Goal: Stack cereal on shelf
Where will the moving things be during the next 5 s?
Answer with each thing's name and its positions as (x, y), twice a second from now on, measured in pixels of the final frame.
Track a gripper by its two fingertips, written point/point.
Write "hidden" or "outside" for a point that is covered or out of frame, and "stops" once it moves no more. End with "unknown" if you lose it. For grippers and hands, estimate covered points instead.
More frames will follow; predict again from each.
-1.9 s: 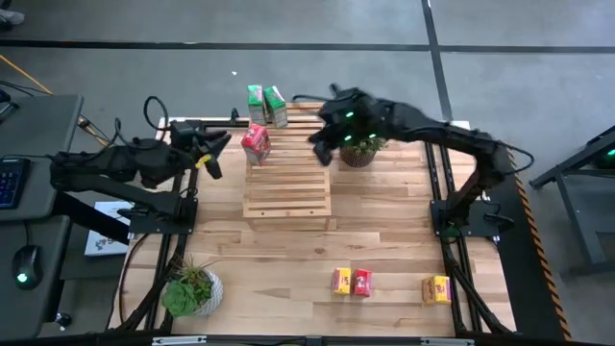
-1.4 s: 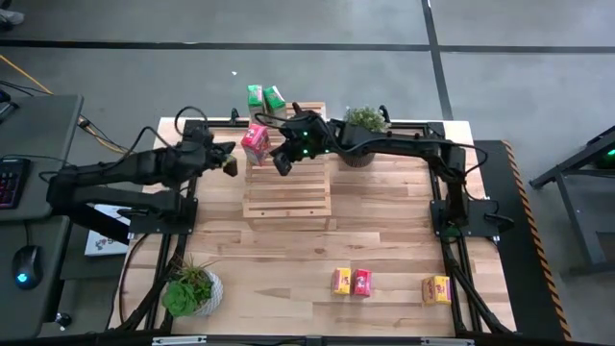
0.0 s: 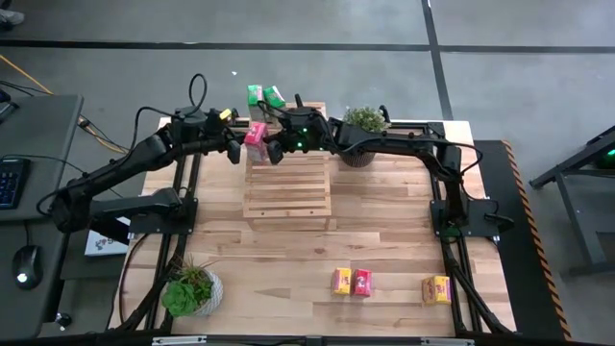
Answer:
robot's left gripper: (251, 136)/(251, 136) (252, 131)/(252, 131) (250, 127)/(250, 127) (250, 127)/(250, 127) (240, 123)/(240, 123) stops
robot's right gripper: (264, 139)/(264, 139) (266, 130)/(266, 130) (266, 131)/(266, 131) (266, 131)/(266, 131) (285, 126)/(285, 126) (297, 104)/(297, 104) (291, 106)/(291, 106) stops

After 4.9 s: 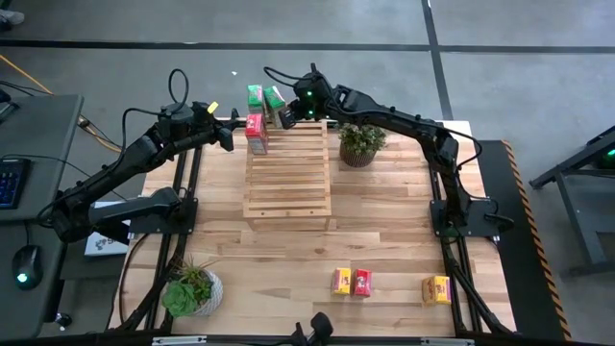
robot's left gripper: (238, 122)/(238, 122) (238, 122)/(238, 122) (238, 122)/(238, 122) (237, 126)/(237, 126) (222, 132)/(222, 132) (215, 128)/(215, 128) stops
robot's right gripper: (287, 107)/(287, 107) (288, 110)/(288, 110) (285, 114)/(285, 114) (299, 120)/(299, 120) (347, 166)/(347, 166) (361, 196)/(361, 196) (361, 231)/(363, 228) (368, 260)/(389, 260) (357, 277)/(383, 275) (353, 277)/(379, 280) (354, 280)/(378, 284)

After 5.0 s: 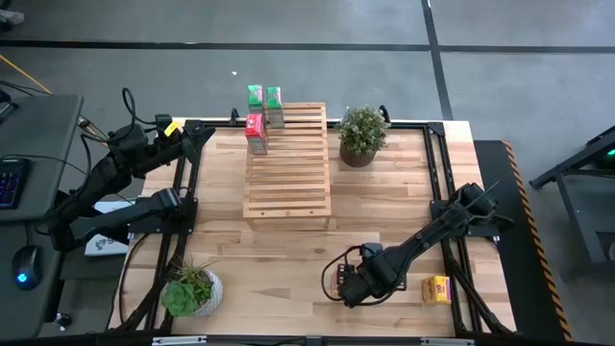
red cereal box: hidden hidden hidden (361, 283) (326, 191) (294, 159) (297, 147) (293, 148) (297, 151) (308, 146) (300, 143)
robot's right gripper: (354, 280)/(378, 284) (356, 281)/(378, 285) (360, 282)/(374, 284) (364, 276)/(374, 276) (326, 188)/(331, 187) (295, 155)/(302, 152) (292, 146)/(301, 144) (287, 147)/(296, 144) (297, 146)/(305, 141) (310, 148)/(317, 141) (302, 149)/(312, 137)

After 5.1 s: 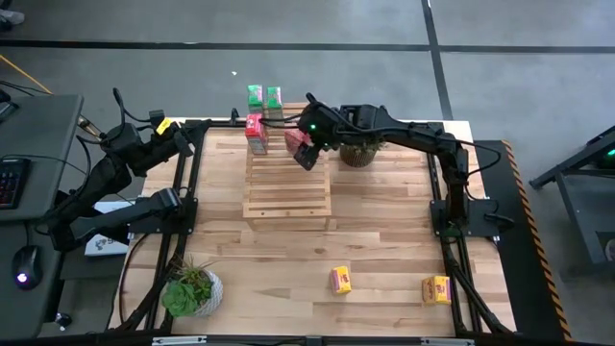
red cereal box: (299, 142) (295, 141) (294, 140) (295, 140) (294, 141) (293, 141) (289, 143) (290, 144) (285, 132) (281, 130) (276, 134)
robot's right gripper: (299, 148)/(310, 135) (302, 149)/(313, 134) (319, 174)/(328, 159) (302, 153)/(314, 140) (294, 150)/(305, 137) (289, 150)/(299, 139) (284, 152)/(295, 144) (287, 148)/(296, 142) (285, 134)/(293, 128) (278, 131)/(289, 127) (273, 134)/(284, 132)

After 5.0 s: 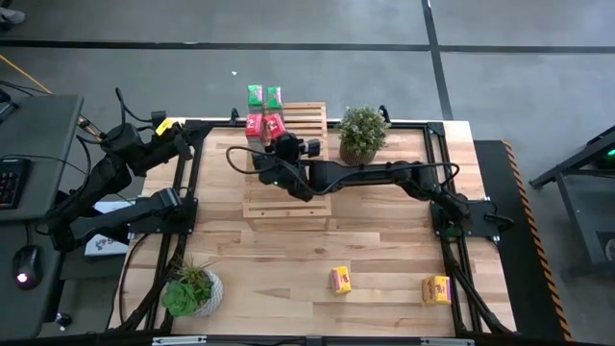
robot's right gripper: (273, 134)/(284, 132) (273, 132)/(284, 130) (275, 132)/(285, 131) (273, 135)/(283, 132) (269, 139)/(283, 136) (268, 147)/(283, 142) (268, 152)/(282, 145) (277, 159)/(290, 150) (307, 173)/(311, 167) (332, 173)/(332, 173) (372, 195)/(372, 195)

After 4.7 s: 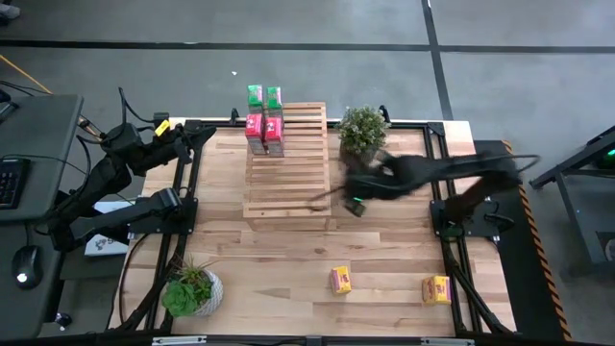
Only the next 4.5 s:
yellow cereal box: (436, 290) (436, 290) (436, 290) (436, 290) (436, 290) hidden hidden hidden (376, 263) (321, 202)
robot's left gripper: (216, 129)/(216, 129) (214, 122)/(214, 122) (230, 120)/(230, 120) (238, 134)/(238, 134) (219, 137)/(219, 137) (214, 137)/(214, 137) stops
robot's right gripper: (356, 181)/(356, 181) (375, 192)/(375, 192) (383, 194)/(383, 187) (416, 255)/(430, 240) (437, 288)/(460, 284) (432, 290)/(454, 286) (428, 293)/(449, 289) (431, 295)/(443, 291) (404, 291)/(409, 288) (322, 201)/(324, 193)

